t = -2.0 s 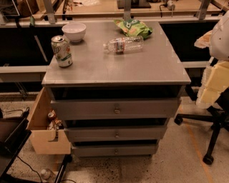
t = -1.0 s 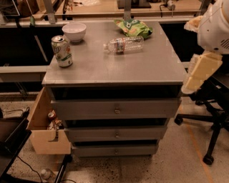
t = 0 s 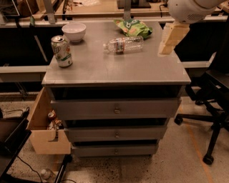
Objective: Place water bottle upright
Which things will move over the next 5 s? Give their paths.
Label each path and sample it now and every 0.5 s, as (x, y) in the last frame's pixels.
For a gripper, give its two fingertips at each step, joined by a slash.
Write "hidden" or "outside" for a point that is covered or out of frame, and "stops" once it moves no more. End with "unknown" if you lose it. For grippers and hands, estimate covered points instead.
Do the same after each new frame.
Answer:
robot gripper: (162, 55)/(164, 5) (155, 51)/(157, 7) (149, 46)/(147, 9) (145, 47)/(142, 13) (142, 47)/(137, 17) (138, 49)/(133, 21) (134, 51)/(131, 25) (130, 54)/(128, 28) (125, 55)/(124, 29) (122, 58)/(121, 32) (125, 62)/(122, 34)

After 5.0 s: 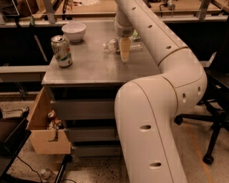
clear plastic water bottle: (124, 45) (124, 45) (124, 46) (123, 46) (123, 46) (126, 40) (132, 29) (132, 18) (134, 12) (137, 10) (135, 12)
robot gripper: (125, 62)/(122, 34) (125, 60)/(123, 36) (123, 54)/(123, 41) (122, 53)/(122, 42) (121, 53)/(122, 41) (124, 48)/(124, 36) (131, 38)/(129, 26) (128, 27)/(128, 16) (128, 18)/(129, 8) (129, 13)/(131, 4) (128, 15)/(131, 6)

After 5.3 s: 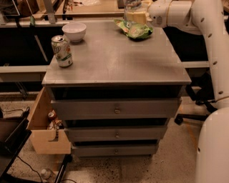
clear plastic water bottle: (134, 13) (126, 19) (123, 22) (122, 24) (120, 28) (119, 30) (118, 31) (118, 32) (117, 32) (116, 33) (114, 33)
robot gripper: (127, 16)/(131, 7) (119, 23)/(125, 14) (116, 25)/(122, 17) (115, 27)/(121, 19) (113, 31)/(120, 24) (112, 32)/(119, 25) (112, 33)/(120, 26) (111, 33)/(119, 26) (108, 36)/(119, 26) (105, 39)/(120, 25) (102, 43)/(121, 24)

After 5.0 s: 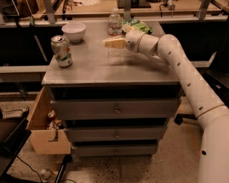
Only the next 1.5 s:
robot gripper: (102, 43)/(121, 24) (105, 39)/(125, 18) (108, 34)/(128, 12) (109, 31)/(130, 9)

